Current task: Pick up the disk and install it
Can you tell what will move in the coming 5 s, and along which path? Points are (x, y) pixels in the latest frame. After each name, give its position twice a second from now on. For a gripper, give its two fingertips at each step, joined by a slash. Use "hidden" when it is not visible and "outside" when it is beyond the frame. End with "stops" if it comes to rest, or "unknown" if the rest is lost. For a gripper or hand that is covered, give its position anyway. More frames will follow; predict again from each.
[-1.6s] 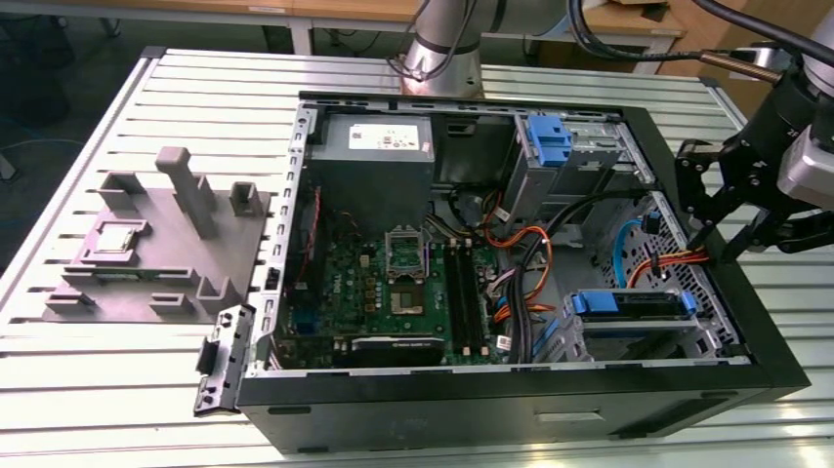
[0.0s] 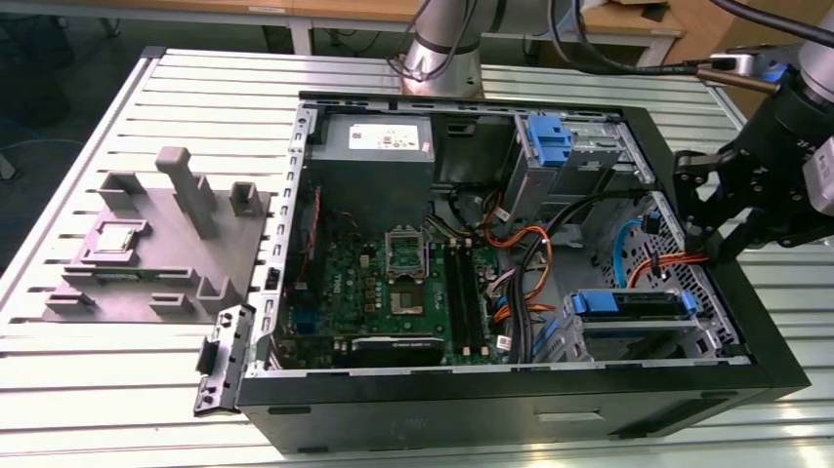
gripper: (693, 248)/(724, 256) (696, 252)/(725, 259) (700, 253)/(720, 258) (705, 255)/(715, 257) stops

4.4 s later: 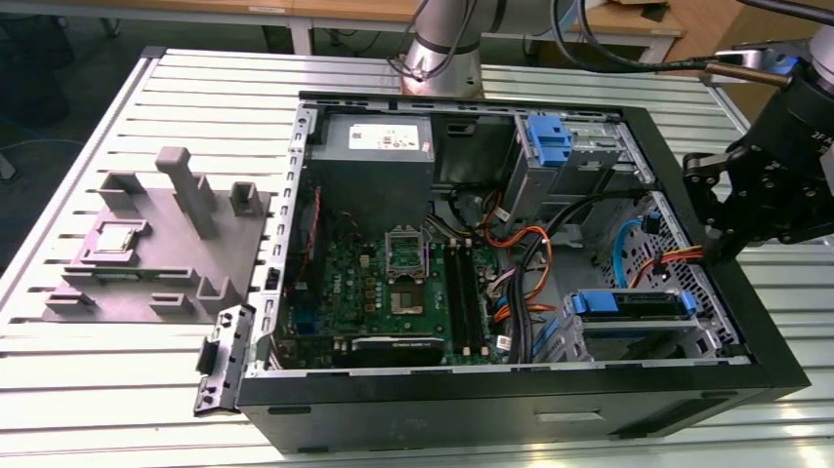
red and orange power cable: (670, 260) (669, 260) (660, 259) (653, 259) stops
gripper: (714, 253)/(722, 255) (711, 253)/(719, 255) (693, 254)/(702, 256) (688, 254)/(696, 256) (688, 256)/(696, 258) (688, 257)/(696, 261) (687, 259)/(695, 263) stops

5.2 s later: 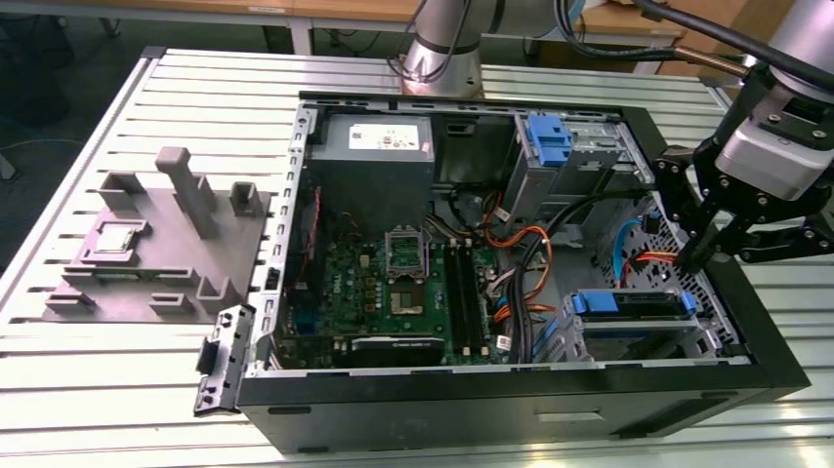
gripper: (686, 262)/(694, 267) (686, 263)/(693, 267) (685, 264)/(692, 269) (684, 266)/(691, 271) (682, 267)/(689, 273) (681, 269)/(687, 275) (679, 270)/(685, 276) (677, 272)/(682, 278) (670, 270)/(675, 276) (668, 270)/(672, 277) (668, 276)/(672, 283)

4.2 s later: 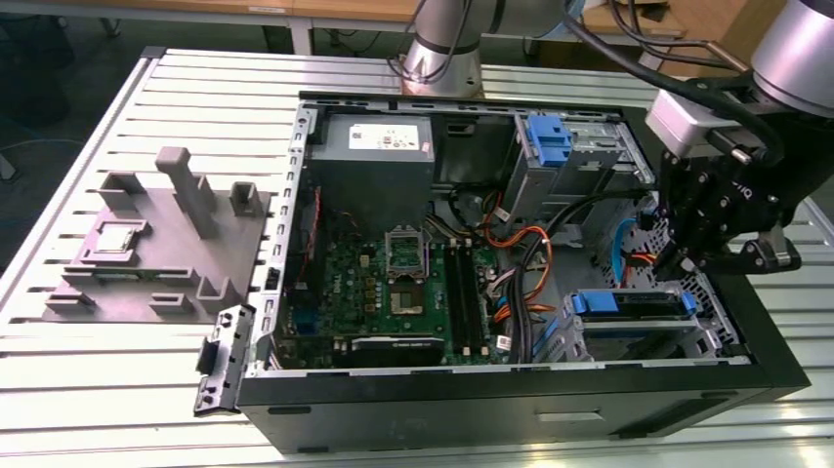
gripper: (668, 268)/(672, 275) (668, 273)/(672, 280) (667, 277)/(671, 284) (667, 277)/(671, 284) (667, 277)/(671, 284) (667, 277)/(671, 284) (667, 280)/(671, 286) (663, 280)/(666, 286) (660, 281)/(663, 288) stops

